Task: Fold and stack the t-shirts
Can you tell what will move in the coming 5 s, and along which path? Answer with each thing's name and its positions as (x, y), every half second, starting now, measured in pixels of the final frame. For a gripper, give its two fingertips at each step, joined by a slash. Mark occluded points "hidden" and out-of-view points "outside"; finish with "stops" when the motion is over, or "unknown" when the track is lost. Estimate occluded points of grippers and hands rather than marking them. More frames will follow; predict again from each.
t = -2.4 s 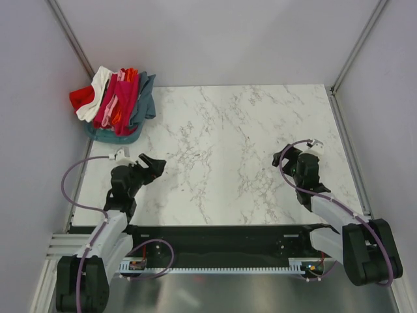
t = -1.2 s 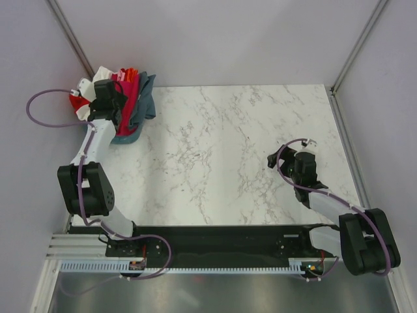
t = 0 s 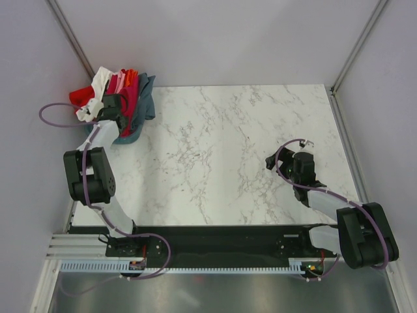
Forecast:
crimson t-shirt: (128, 106) (139, 118) (151, 127) (206, 135) (231, 155) (232, 159) stops
blue-grey t-shirt: (144, 102) (149, 130) (155, 139) (159, 140) (160, 140) (161, 139) (164, 139) (156, 98) (99, 85) (90, 86) (89, 86)
orange t-shirt: (124, 97) (132, 100) (137, 106) stops
robot's left gripper: (121, 126)/(121, 126) (99, 94)/(99, 94) (100, 61)/(100, 61) (224, 65)/(225, 64) (177, 136)/(197, 128) (142, 155)/(161, 148) (156, 152)/(156, 152) (158, 105)/(158, 105) (109, 78)/(116, 60) (171, 126)/(186, 116) (164, 157)/(179, 148)
robot's right gripper: (267, 159)/(283, 166) (267, 160)/(283, 167) (267, 159)/(283, 166) (271, 154)/(288, 161) (280, 157)/(296, 165) (274, 159)/(291, 166) (274, 157)/(291, 165) (273, 158)/(290, 165) (272, 159)/(288, 166) (260, 154)/(272, 157) (219, 154)/(236, 150)

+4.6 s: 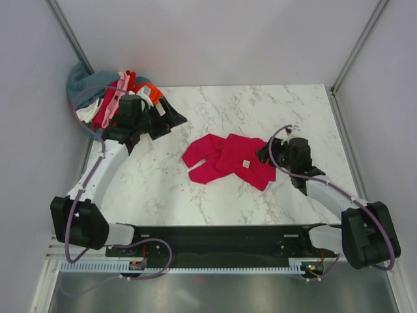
crimson t-shirt: (232, 159) (232, 159) (232, 159) (233, 159) (234, 159) (234, 159) (234, 159) (234, 159) (235, 158) (228, 158) (220, 159)
robot's left gripper: (171, 130)/(186, 120) (161, 158)/(176, 149) (159, 166)/(173, 156) (164, 166)/(176, 156) (172, 167)/(183, 157) (176, 166)/(187, 157) (183, 165)/(191, 158) (191, 162)/(198, 157) (190, 151)/(190, 151) (148, 90)/(148, 90) (124, 97)/(124, 97)
robot's right gripper: (255, 153)/(266, 155) (218, 154)/(236, 150) (209, 167)/(223, 165) (220, 162)/(226, 161) (218, 158)/(229, 157) (222, 158)/(229, 157) (234, 149)/(234, 149) (242, 156)/(242, 156) (255, 147)/(255, 147) (287, 110)/(287, 110) (307, 115)/(307, 115)

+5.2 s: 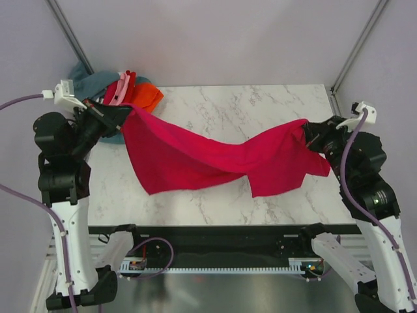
crimson t-shirt: (217, 159) (197, 173) (193, 168) (193, 168) (193, 168) (194, 165) (211, 152) (261, 143) (260, 152) (226, 87) (218, 85)
robot's left gripper: (130, 105)/(130, 105) (141, 128)/(141, 128) (138, 130)/(138, 130) (137, 131)/(137, 131) (137, 132)/(137, 132) (138, 134)/(138, 134) (142, 125)/(142, 125) (121, 98)/(121, 98) (148, 121)/(148, 121) (149, 37)/(149, 37) (160, 96)/(160, 96)
robot's right gripper: (303, 122)/(303, 122) (256, 135)/(274, 140) (259, 180)/(273, 183) (254, 191)/(265, 193) (252, 192)/(260, 193) (254, 178)/(254, 178) (274, 89)/(274, 89) (396, 99)/(396, 99) (318, 92)/(318, 92) (314, 22)/(314, 22) (296, 82)/(296, 82)

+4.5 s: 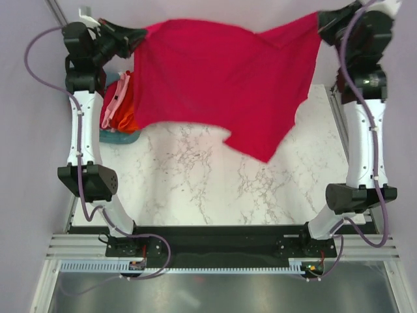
crimson t-shirt: (227, 78) (218, 85) (223, 111) (227, 132) (226, 135) (225, 138) (225, 138) (225, 136) (224, 131) (223, 129) (223, 127)
robot's left gripper: (146, 31)/(146, 31) (162, 106)/(162, 106) (171, 155)/(171, 155) (169, 167)/(169, 167) (167, 181)/(167, 181) (164, 186)/(166, 182) (164, 188)/(164, 188) (162, 179)/(162, 179) (160, 163)/(160, 163) (157, 155)/(157, 155) (156, 146)/(156, 146)
robot's right gripper: (322, 12)/(322, 12) (293, 92)/(293, 92) (290, 149)/(290, 149) (296, 160)/(296, 160) (300, 164)/(300, 164) (301, 167)/(301, 167) (301, 167)/(301, 167) (305, 149)/(305, 149) (302, 124)/(302, 124) (294, 107)/(294, 107) (289, 98)/(289, 98)

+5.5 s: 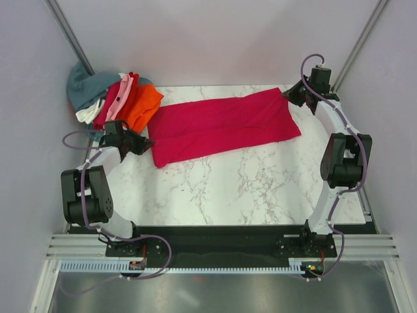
crimson t-shirt: (222, 127) (222, 127) (222, 127) (222, 127) (224, 128) (228, 132) (233, 138) stops
robot's left gripper: (154, 142)/(154, 142) (154, 141)/(155, 138) (150, 146)/(153, 139) (152, 161)/(155, 155) (153, 162)/(156, 156) (158, 168)/(162, 161) (159, 169)/(163, 162) (159, 163)/(161, 160) (156, 154)/(156, 154) (157, 160)/(160, 153) (160, 163)/(163, 158)
robot's right gripper: (284, 95)/(284, 95) (276, 88)/(288, 101) (284, 116)/(292, 124) (288, 132)/(294, 138) (292, 136)/(292, 136) (300, 163)/(300, 163) (303, 169)/(303, 169) stops

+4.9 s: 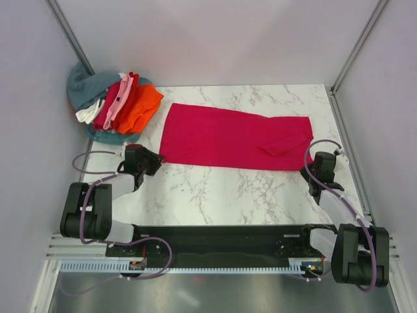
crimson t-shirt: (235, 139) (235, 139) (232, 142) (231, 146) (231, 146) (232, 146) (232, 144) (231, 143) (232, 143) (232, 138) (228, 151)
robot's left gripper: (160, 163)/(163, 157) (160, 155)/(160, 155) (154, 157)/(154, 157) (156, 171)/(159, 167) (160, 174)/(162, 171) (158, 169)/(160, 166) (159, 165)/(159, 165) (157, 158)/(157, 158) (155, 148)/(155, 148) (151, 146)/(151, 146) (148, 144)/(148, 144)
robot's right gripper: (304, 168)/(304, 168) (304, 168)/(304, 168) (305, 167)/(305, 167) (303, 175)/(303, 175) (303, 175)/(303, 175) (303, 175)/(303, 175) (302, 175)/(302, 175) (306, 165)/(306, 165) (306, 154)/(306, 154) (309, 152)/(309, 152) (319, 144)/(319, 144)

